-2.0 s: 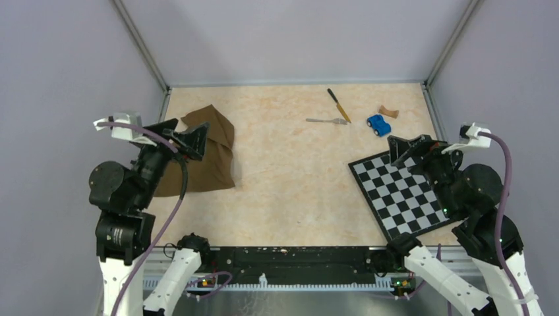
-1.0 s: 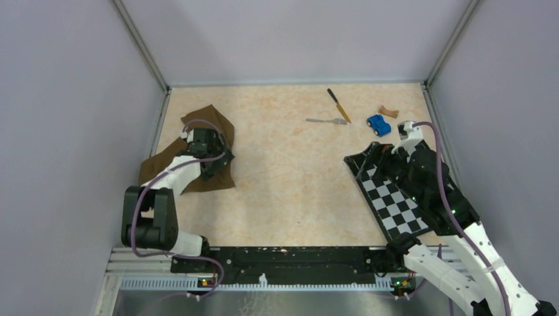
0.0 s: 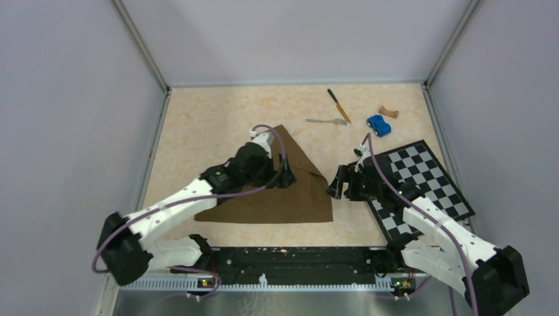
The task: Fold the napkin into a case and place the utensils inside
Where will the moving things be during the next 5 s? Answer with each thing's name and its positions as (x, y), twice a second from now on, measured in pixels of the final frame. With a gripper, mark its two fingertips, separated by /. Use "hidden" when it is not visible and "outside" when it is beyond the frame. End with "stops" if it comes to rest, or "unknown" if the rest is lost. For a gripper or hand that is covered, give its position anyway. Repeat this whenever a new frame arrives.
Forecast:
brown cloth napkin: (272, 185) (272, 185) (270, 176) (273, 169) (273, 169) (273, 169) (273, 169) (273, 169) (273, 167) (230, 155) (249, 179)
robot's left gripper: (273, 178)/(294, 178) (222, 200)/(243, 190) (243, 190)/(263, 182) (225, 186)/(245, 174) (215, 203)/(235, 190) (209, 213)/(229, 198) (209, 221)/(221, 209) (208, 219)/(217, 209) (213, 206)/(213, 206) (138, 141)/(138, 141) (133, 115)/(133, 115)
robot's right gripper: (327, 191)/(344, 192) (316, 205)/(324, 205) (314, 176)/(323, 177) (330, 182)/(345, 185) (331, 182)/(344, 185) (334, 181)/(337, 182) (333, 180)/(333, 180) (332, 180)/(332, 180) (332, 181)/(332, 181) (336, 125)/(336, 125) (333, 99)/(333, 99)

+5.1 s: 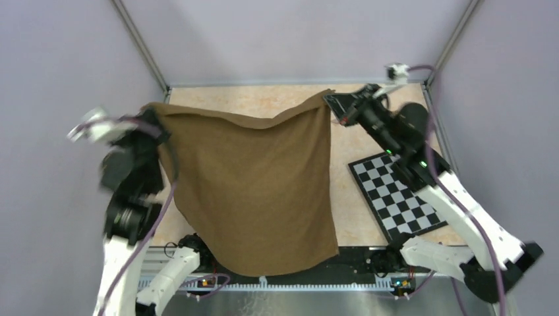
brown cloth napkin: (253, 183) (257, 180) (259, 179) (259, 179) (259, 179) (259, 179) (259, 175) (259, 159) stops
robot's left gripper: (152, 105)/(152, 105) (166, 132)/(182, 122) (209, 145)/(227, 135) (228, 170)/(242, 160) (228, 168)/(242, 158) (224, 167)/(237, 154) (221, 162)/(233, 147) (218, 147)/(231, 134) (215, 167)/(232, 156) (210, 177)/(228, 163) (207, 179)/(225, 164)
robot's right gripper: (325, 93)/(325, 93) (290, 101)/(303, 100) (302, 129)/(319, 129) (301, 122)/(316, 125) (307, 108)/(320, 114) (306, 118)/(320, 123) (288, 137)/(301, 139) (292, 129)/(306, 131) (313, 173)/(329, 177) (328, 189)/(336, 193) (326, 196)/(335, 200)

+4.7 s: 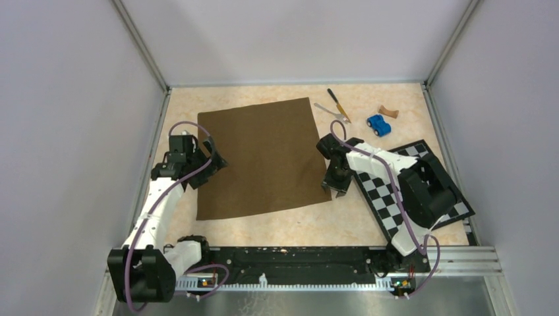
brown cloth napkin: (259, 159) (259, 159) (259, 159) (258, 158) (258, 158) (258, 158) (258, 158) (257, 152) (234, 154) (242, 162) (255, 158)
robot's left gripper: (208, 179)/(226, 164) (205, 179)/(224, 164) (198, 194)/(215, 177) (195, 219)/(200, 211) (199, 226)/(203, 218) (198, 225)/(203, 214) (197, 223)/(202, 214) (199, 209)/(199, 209) (139, 146)/(139, 146) (133, 101)/(133, 101) (186, 116)/(186, 116)
robot's right gripper: (328, 192)/(336, 196) (326, 197)/(334, 201) (328, 198)/(328, 198) (320, 191)/(320, 191) (319, 190)/(319, 190) (321, 191)/(321, 191) (323, 191)/(323, 191) (322, 186)/(322, 186) (321, 138)/(321, 138) (318, 95)/(318, 95) (304, 97)/(304, 97)

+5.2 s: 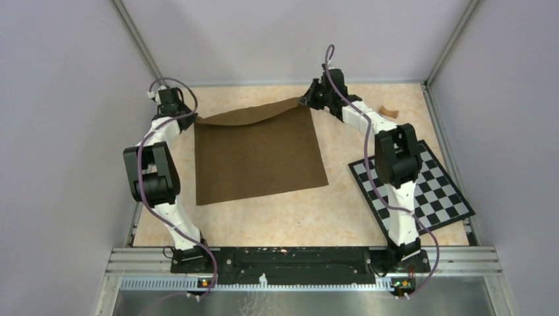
brown cloth napkin: (258, 153) (259, 162) (259, 171) (259, 173) (259, 175) (259, 176) (259, 177) (259, 177) (259, 177) (260, 177) (264, 169)
robot's left gripper: (193, 118)/(193, 118) (201, 151)/(201, 151) (197, 189)/(197, 189) (194, 191)/(194, 191) (200, 207)/(200, 207) (197, 207)/(197, 207) (200, 214)/(200, 214) (201, 215)/(201, 215) (186, 209)/(198, 187) (212, 186)/(226, 170) (216, 170)/(228, 156)
robot's right gripper: (300, 102)/(300, 102) (308, 136)/(308, 136) (316, 167)/(316, 167) (317, 165)/(317, 165) (319, 175)/(319, 175) (320, 175)/(320, 175) (320, 177)/(320, 177) (320, 176)/(320, 176) (319, 163)/(330, 164) (312, 178)/(321, 180) (314, 181)/(325, 183)

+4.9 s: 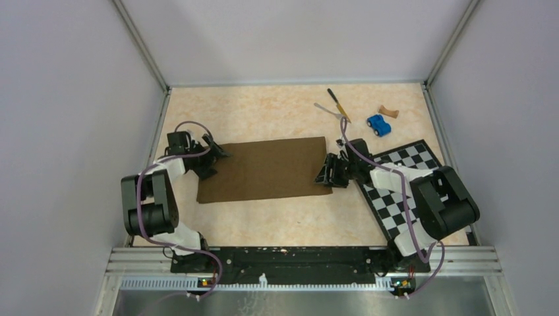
brown cloth napkin: (264, 169) (263, 170) (260, 169) (261, 168) (263, 168) (263, 168) (270, 168) (272, 167) (271, 166) (273, 165) (284, 162)
robot's left gripper: (217, 170)/(229, 155) (214, 144)/(226, 130) (209, 150)/(222, 136) (209, 141)/(222, 128) (199, 147)/(212, 134) (198, 154)/(212, 141) (200, 152)/(218, 141) (232, 161)/(250, 155) (232, 162)/(250, 158) (234, 170)/(252, 164) (250, 182)/(266, 174)
robot's right gripper: (315, 182)/(324, 184) (294, 136)/(306, 142) (307, 139)/(319, 145) (295, 128)/(305, 134) (310, 132)/(322, 138) (291, 149)/(301, 154) (303, 158)/(316, 161) (321, 159)/(336, 160) (322, 165)/(334, 164) (328, 157)/(328, 157) (341, 144)/(341, 144)

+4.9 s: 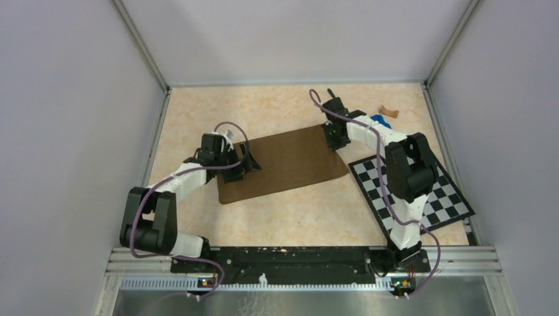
brown cloth napkin: (280, 163) (295, 160) (276, 171) (263, 179) stops
robot's left gripper: (244, 177)/(261, 169) (259, 180)/(276, 173) (212, 155)/(229, 145) (214, 166)/(231, 155) (223, 186)/(236, 175) (221, 184)/(235, 172) (218, 181)/(233, 169) (217, 181)/(232, 169) (215, 182)/(231, 170) (212, 175)/(229, 163) (215, 176)/(232, 166)
robot's right gripper: (335, 149)/(335, 149) (342, 139)/(342, 139) (264, 160)/(264, 160) (251, 174)/(251, 174) (245, 174)/(245, 174) (242, 179)/(242, 179) (241, 180)/(241, 180) (238, 182)/(238, 182) (236, 183)/(239, 183) (240, 177)/(251, 176) (239, 162)/(250, 161)

